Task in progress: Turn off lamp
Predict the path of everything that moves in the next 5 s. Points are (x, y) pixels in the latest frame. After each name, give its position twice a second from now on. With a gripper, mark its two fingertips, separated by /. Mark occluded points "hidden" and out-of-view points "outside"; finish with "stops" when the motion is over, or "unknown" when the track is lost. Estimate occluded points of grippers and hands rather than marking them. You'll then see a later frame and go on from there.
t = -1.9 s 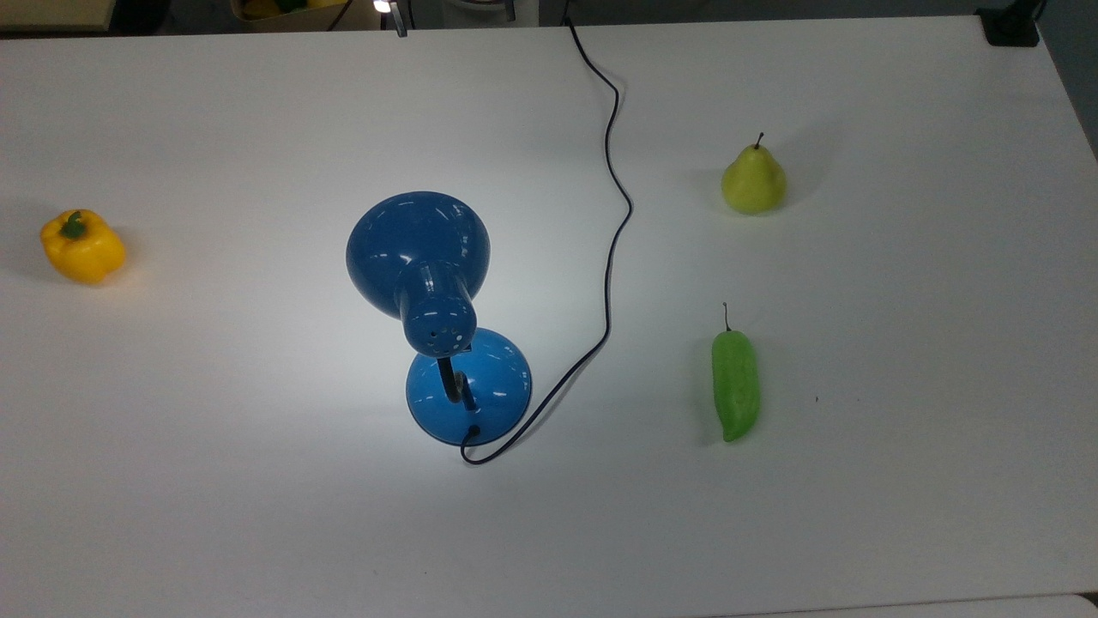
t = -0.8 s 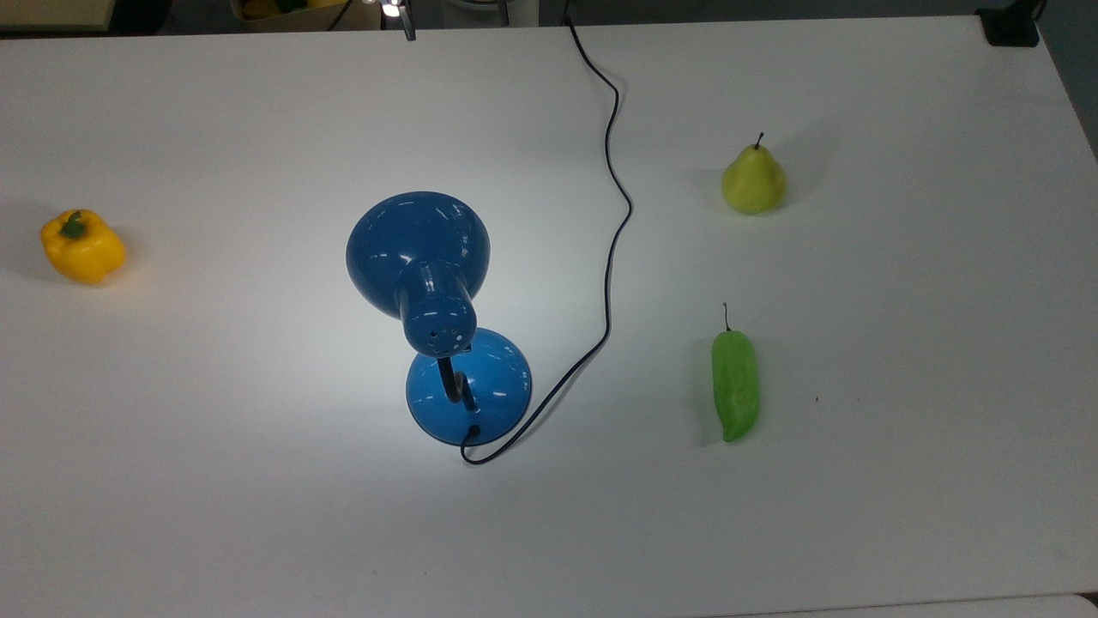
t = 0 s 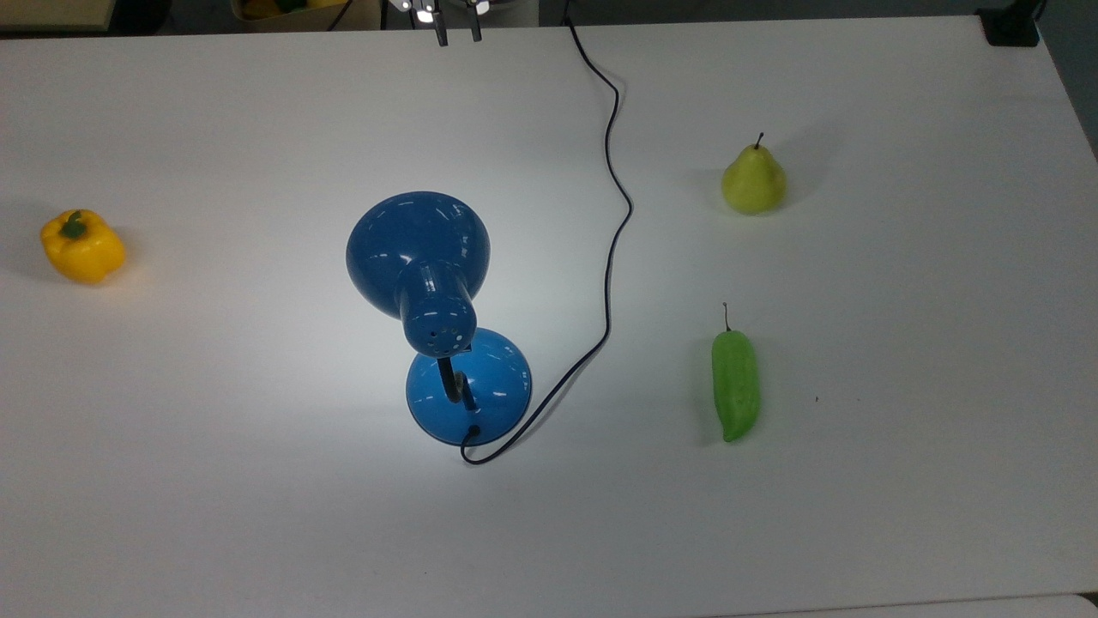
black robot gripper: (444, 43)/(477, 39) (458, 46)/(472, 44) (464, 49)/(473, 47) (497, 67)/(505, 67) (509, 110)/(518, 110) (496, 163)/(505, 163) (476, 219)/(485, 219) (461, 264)/(470, 264) (451, 300)/(459, 300) (448, 321)/(456, 321) (448, 332)/(456, 332)

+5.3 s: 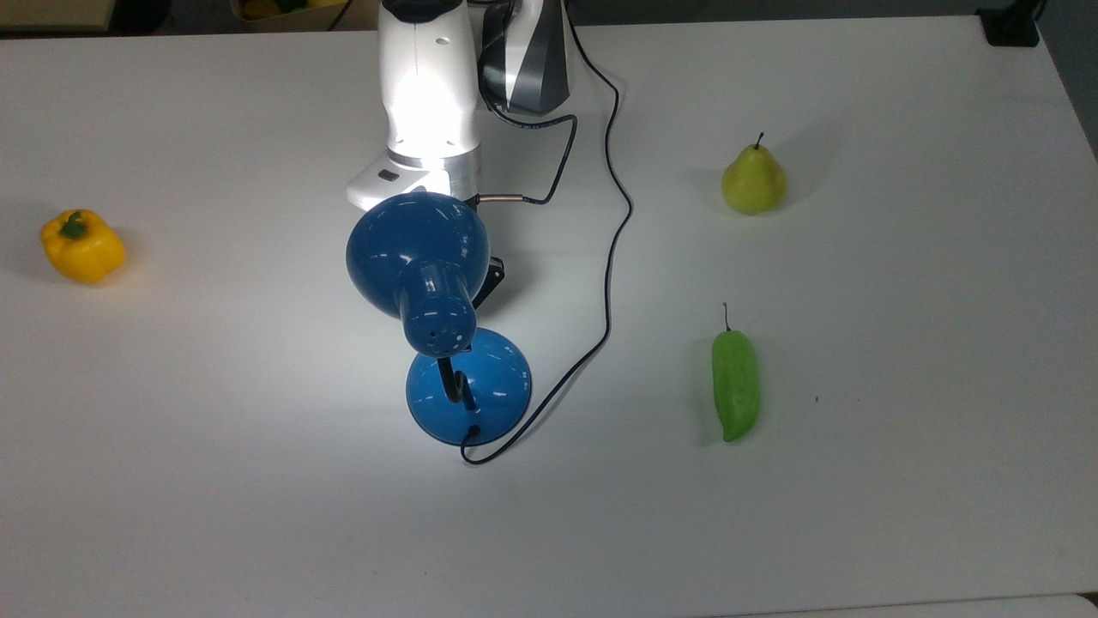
black robot gripper: (448, 335)/(456, 335) (449, 337)/(458, 337) (452, 340)/(460, 340) (454, 340)/(463, 340) (459, 340)/(468, 340) (461, 340)/(470, 340) (460, 339)/(470, 339) (455, 306)/(479, 304) (442, 224)/(499, 219) (415, 102)/(511, 96) (386, 22)/(494, 15)

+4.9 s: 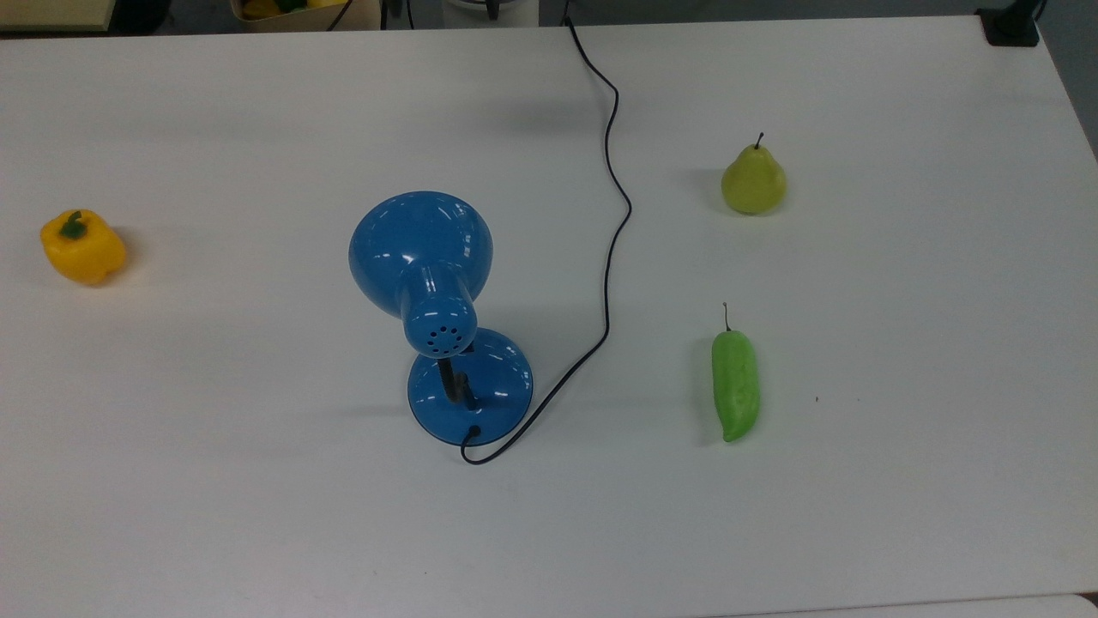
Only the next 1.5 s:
black robot gripper: (386, 22)/(494, 15) outside outside (424, 55)/(530, 45)

